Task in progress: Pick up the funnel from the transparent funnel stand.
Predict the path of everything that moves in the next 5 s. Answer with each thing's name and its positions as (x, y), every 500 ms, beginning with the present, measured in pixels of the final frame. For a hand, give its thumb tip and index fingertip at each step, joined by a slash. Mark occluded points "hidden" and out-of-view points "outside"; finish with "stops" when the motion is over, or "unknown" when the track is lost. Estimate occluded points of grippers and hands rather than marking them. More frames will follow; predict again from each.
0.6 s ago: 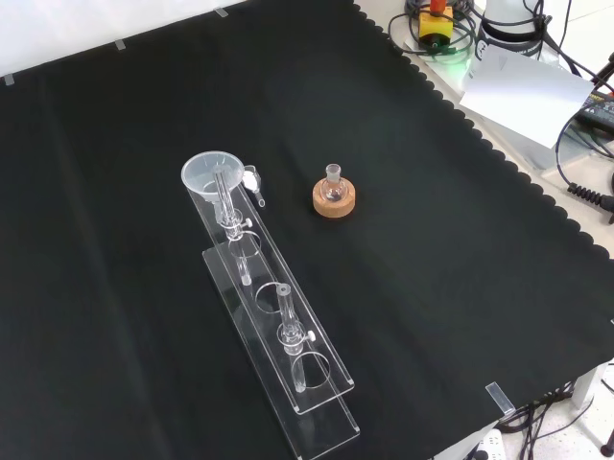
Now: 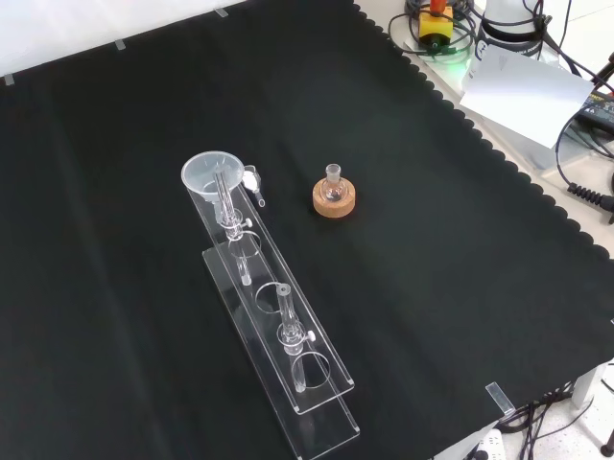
white five-fingered robot hand: outside outside outside outside (242, 53)/(173, 49) (245, 75)/(176, 72) (254, 102)/(178, 100) (266, 122)/(178, 121) (279, 143)/(178, 142) (279, 155)/(175, 158) (276, 165)/(172, 170)

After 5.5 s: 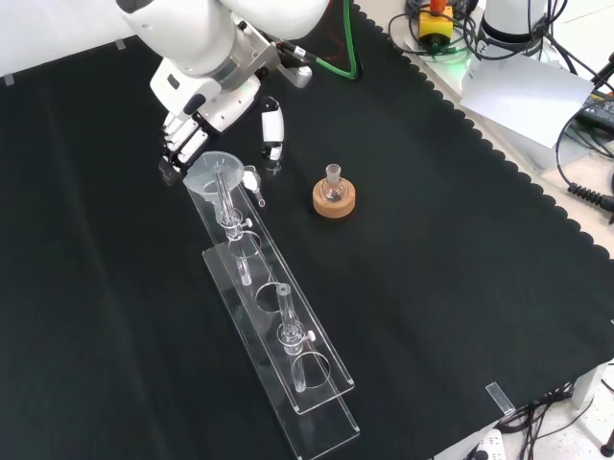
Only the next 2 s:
white five-fingered robot hand: (272, 173)/(169, 182) (267, 180)/(166, 188) (263, 183)/(164, 193) (255, 186)/(164, 195) (253, 188)/(170, 200)

